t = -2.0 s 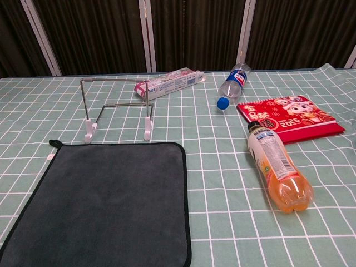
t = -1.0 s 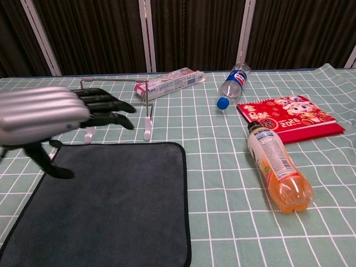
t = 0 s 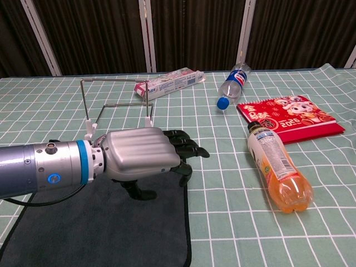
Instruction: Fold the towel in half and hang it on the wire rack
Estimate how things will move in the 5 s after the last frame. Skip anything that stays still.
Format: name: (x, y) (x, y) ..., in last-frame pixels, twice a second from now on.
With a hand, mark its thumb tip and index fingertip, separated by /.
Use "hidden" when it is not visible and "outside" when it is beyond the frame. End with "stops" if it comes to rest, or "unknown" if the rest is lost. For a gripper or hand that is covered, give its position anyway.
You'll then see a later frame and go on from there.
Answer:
blue and grey towel: (107, 205) (107, 205) (107, 205) (105, 205) (102, 205) (91, 204) (75, 203) (67, 203) (63, 203) stops
left robot hand: (156, 195)/(182, 185) (161, 199)/(185, 190) (166, 202)/(188, 194) (166, 203)/(176, 197) (158, 197)/(166, 193) (121, 194)/(130, 189) (75, 195)/(84, 189) (47, 197)/(56, 191) (34, 201)/(45, 195) (23, 205)/(47, 189) (0, 215)/(66, 163)

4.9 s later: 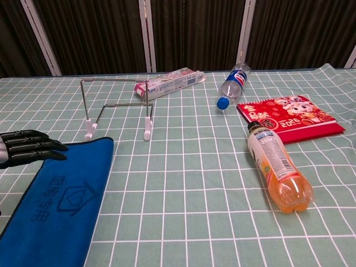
blue and grey towel: (60, 204) (60, 204) (60, 204) (60, 204) (60, 204) (61, 204) (61, 205) (60, 205) (70, 195) (89, 141) (98, 86)
left robot hand: (1, 213)/(66, 158) (0, 224)/(67, 181) (55, 175)/(92, 130) (72, 144)/(91, 120) (101, 147)/(112, 132) (104, 151)/(115, 139) (107, 151)/(114, 145) (105, 153)/(107, 146) (98, 130)/(100, 122) (81, 73)/(85, 63) (81, 21)/(85, 16)

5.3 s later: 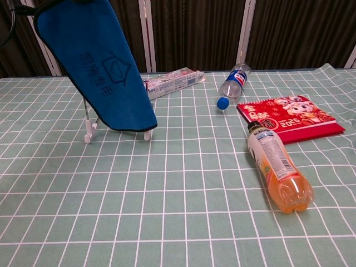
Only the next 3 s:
blue and grey towel: (99, 64) (109, 67) (115, 83) (116, 94) (116, 97) (116, 100) (116, 103)
left robot hand: (89, 0)/(93, 0) (104, 4)/(110, 2) (117, 29)/(124, 21) (114, 59)/(122, 51) (73, 69)/(83, 54) (32, 78)/(44, 58) (0, 86)/(12, 60)

